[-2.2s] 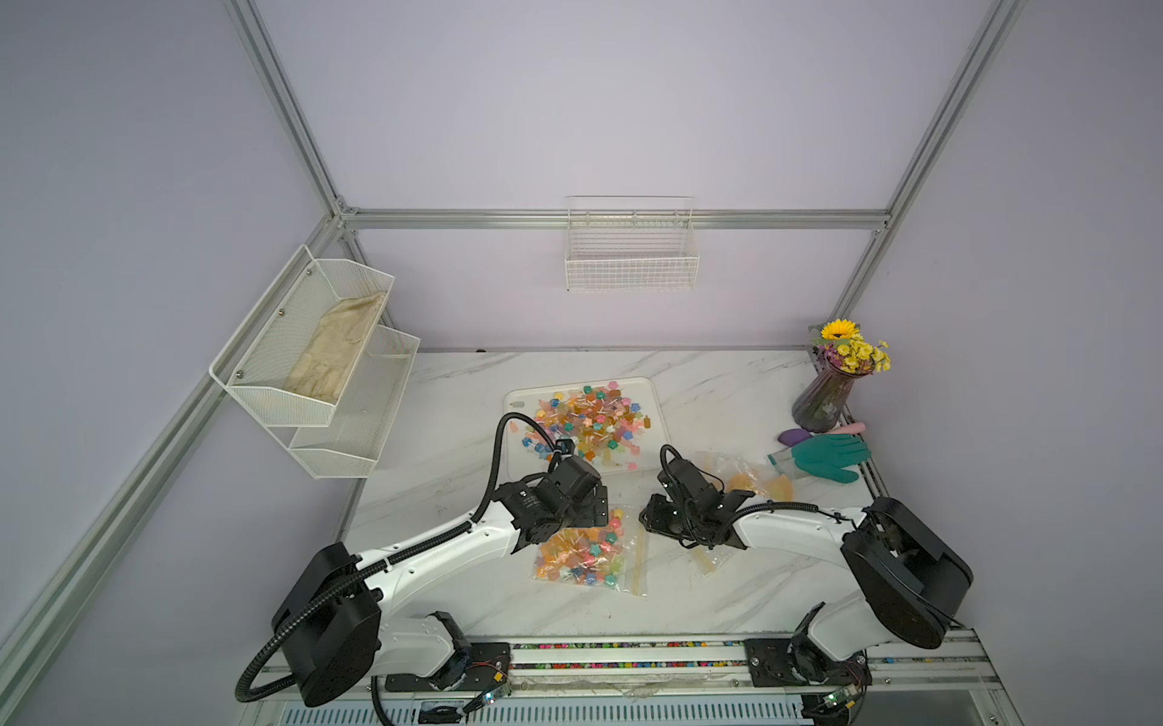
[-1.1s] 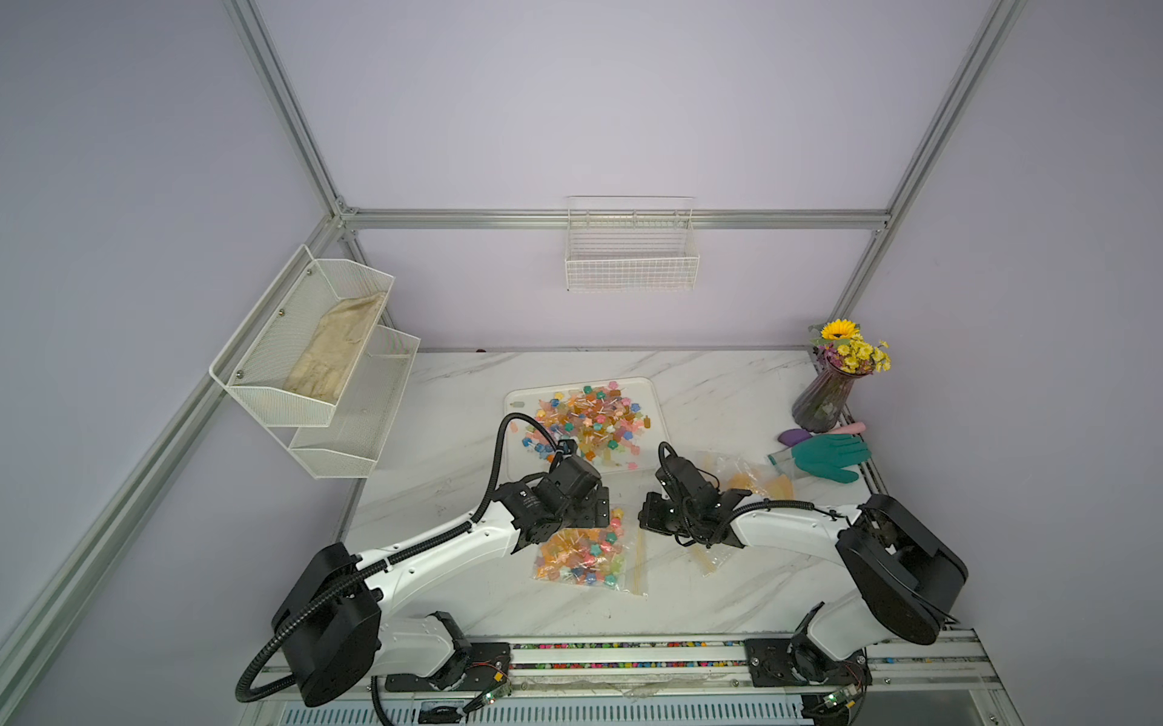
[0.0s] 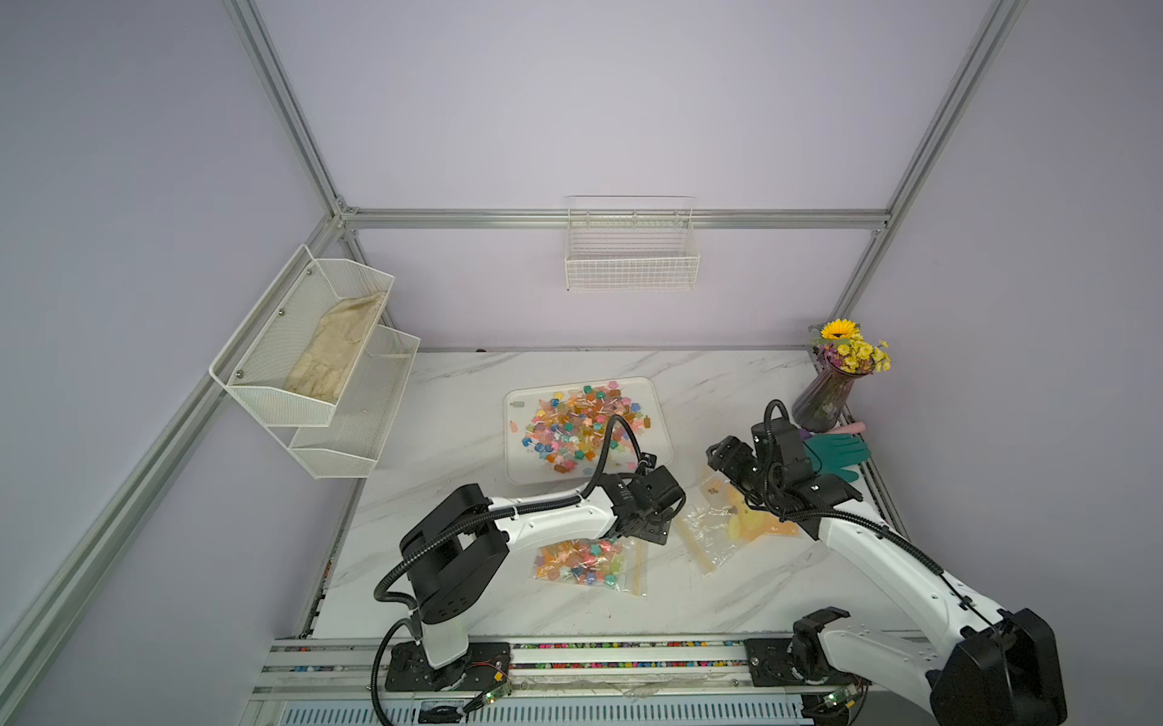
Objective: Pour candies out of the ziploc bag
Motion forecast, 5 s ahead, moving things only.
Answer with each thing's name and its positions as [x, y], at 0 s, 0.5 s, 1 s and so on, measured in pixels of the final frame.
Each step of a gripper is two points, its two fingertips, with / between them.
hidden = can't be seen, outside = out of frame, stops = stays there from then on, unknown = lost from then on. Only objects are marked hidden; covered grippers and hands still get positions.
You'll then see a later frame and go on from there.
robot's left gripper: [620, 513]/[660, 525] [622, 534]/[651, 548] [621, 539]/[644, 550] [629, 535]/[650, 545] [632, 537]/[647, 545] [634, 544]/[649, 552] [638, 548]/[647, 553] [641, 551]/[647, 554] [644, 553]/[645, 553] [647, 532]/[648, 532] [643, 526]/[644, 526]
robot's right gripper: [709, 451]/[736, 473] [716, 451]/[742, 473] [718, 449]/[745, 471] [719, 449]/[746, 471] [721, 448]/[748, 470] [722, 448]/[748, 470] [723, 447]/[750, 469] [725, 446]/[751, 469] [728, 445]/[754, 467] [730, 453]/[755, 474] [705, 515]/[716, 525]

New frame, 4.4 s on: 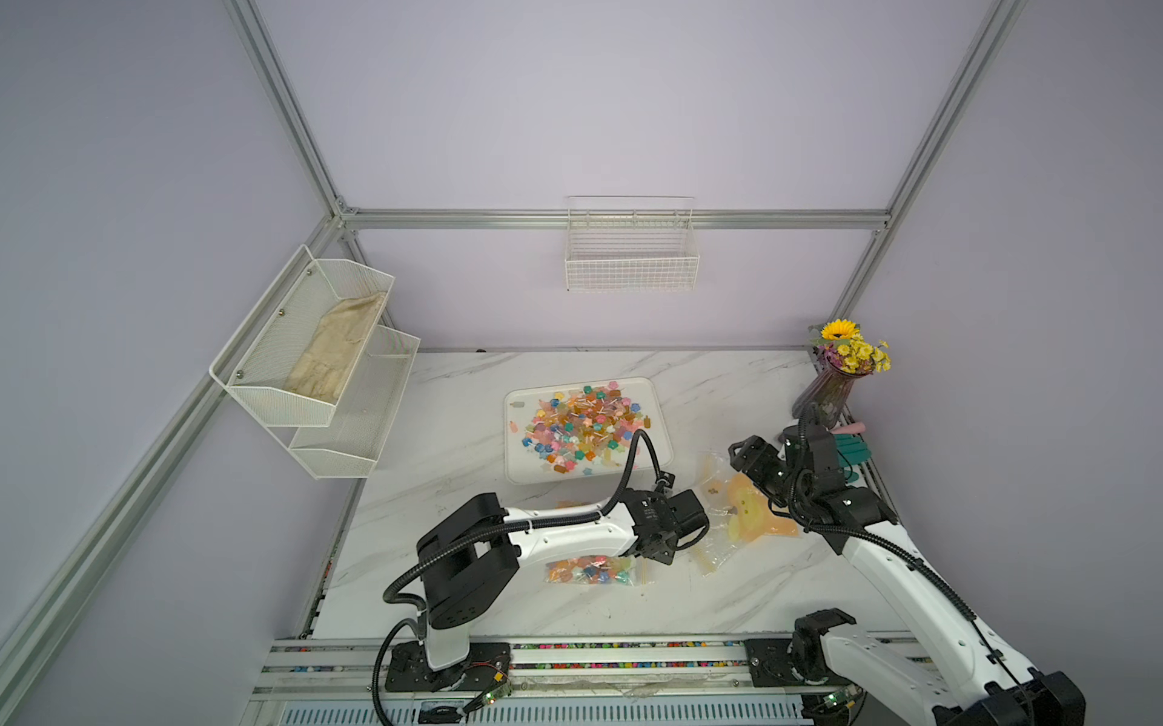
robot's right gripper: [732, 448]/[758, 471] [711, 508]/[723, 519] [674, 537]/[683, 544] [658, 538]/[665, 543] [652, 538]/[657, 541] stops

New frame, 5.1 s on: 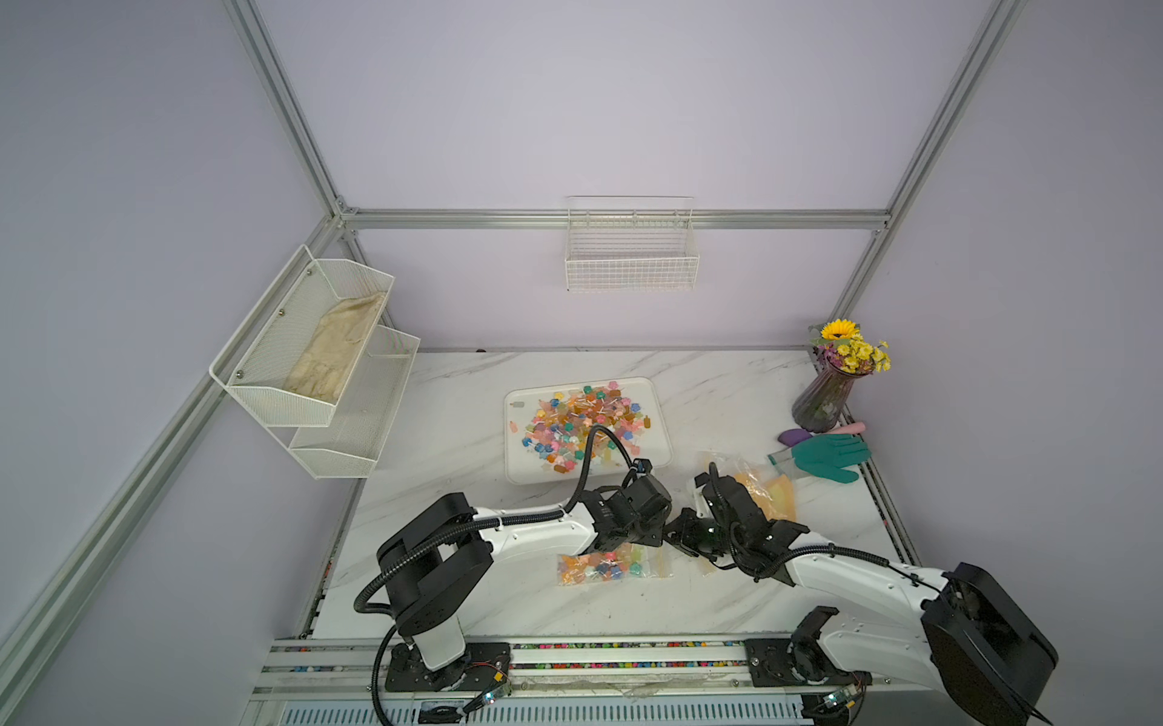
robot's left gripper: [651, 523]/[652, 523] [648, 529]/[649, 529] [645, 536]/[664, 541] [650, 539]/[666, 543] [656, 541]/[659, 542] [656, 536]/[657, 536] [660, 524]/[661, 524] [645, 537]/[658, 541] stops
robot's right gripper: [659, 534]/[659, 534] [673, 527]/[682, 533] [702, 519]/[718, 533] [704, 518]/[721, 533] [704, 518]/[721, 533] [700, 523]/[716, 535] [677, 528]/[689, 536] [702, 525]/[719, 539] stops

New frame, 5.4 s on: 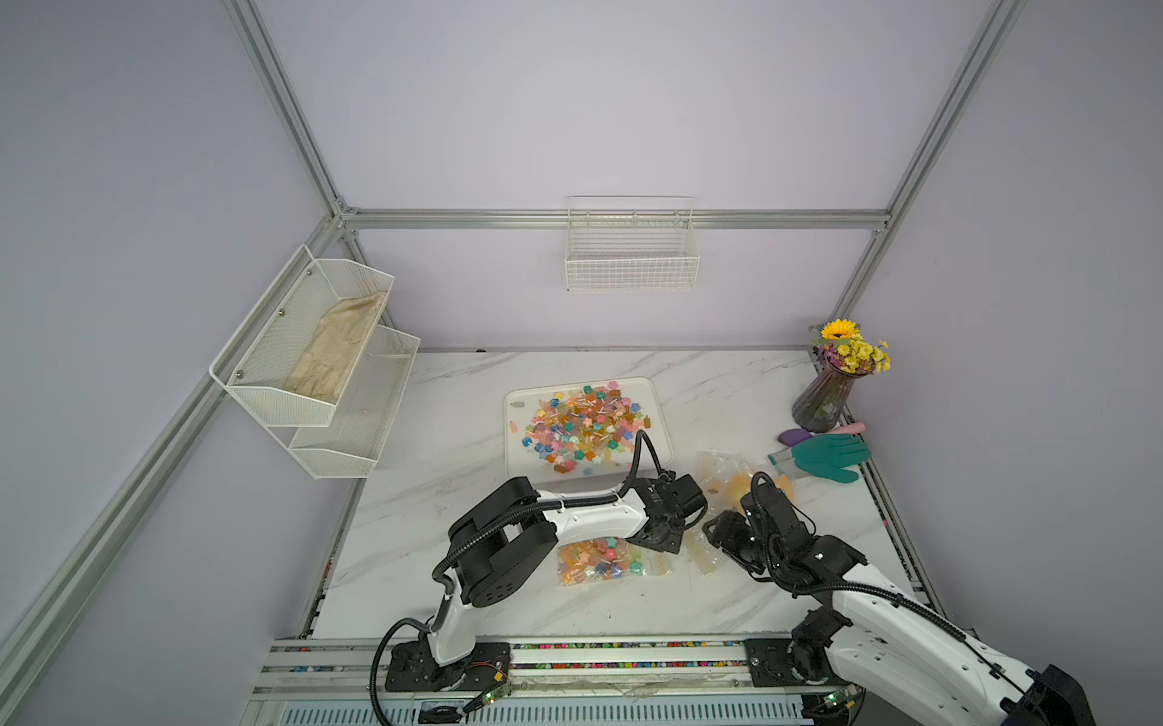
robot's right gripper: [705, 527]/[723, 540] [686, 540]/[701, 549] [671, 536]/[681, 542] [663, 539]/[668, 543] [664, 541]/[665, 541] [671, 541]/[673, 543] [667, 532]/[674, 536] [660, 540]/[669, 544] [661, 543]/[663, 544] [669, 539]/[669, 539] [676, 540]/[677, 540]

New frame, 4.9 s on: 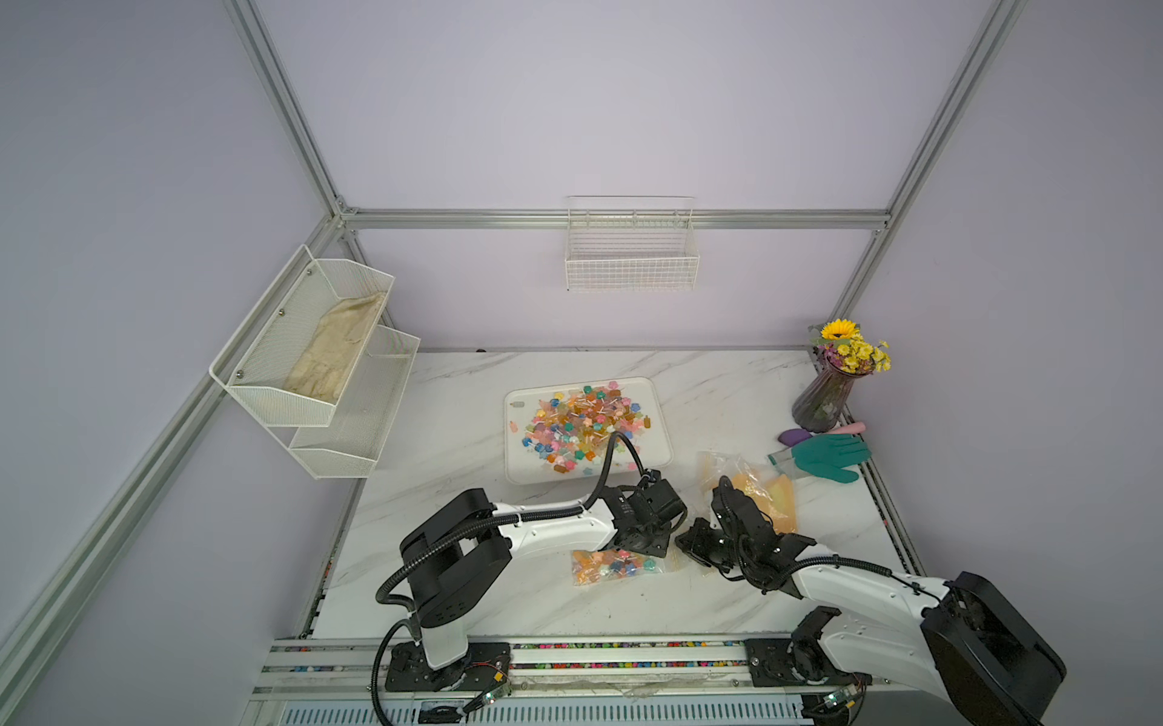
robot's left gripper: [650, 539]/[651, 539] [648, 521]/[669, 524] [653, 527]/[672, 530] [657, 530]/[670, 533] [661, 532]/[670, 534] [669, 532]/[670, 532] [669, 524]/[670, 525] [656, 522]/[668, 524] [657, 524]/[679, 528] [658, 525]/[681, 529] [672, 523]/[686, 525]

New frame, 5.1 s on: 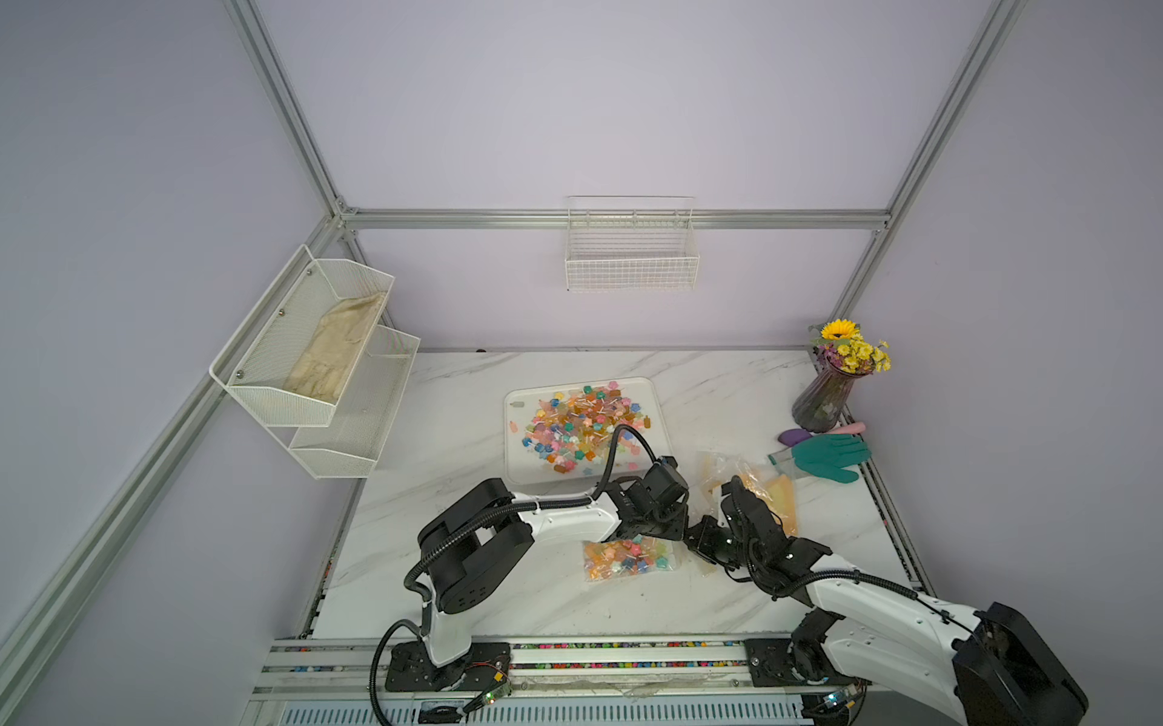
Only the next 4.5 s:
robot's left gripper: [676, 523]/[687, 525] [677, 524]/[688, 525] [677, 517]/[688, 518] [671, 521]/[685, 522] [670, 527]/[686, 528] [674, 526]/[684, 527] [679, 527]/[680, 527] [676, 527]/[677, 527] [662, 530]/[663, 530] [664, 523]/[665, 523]

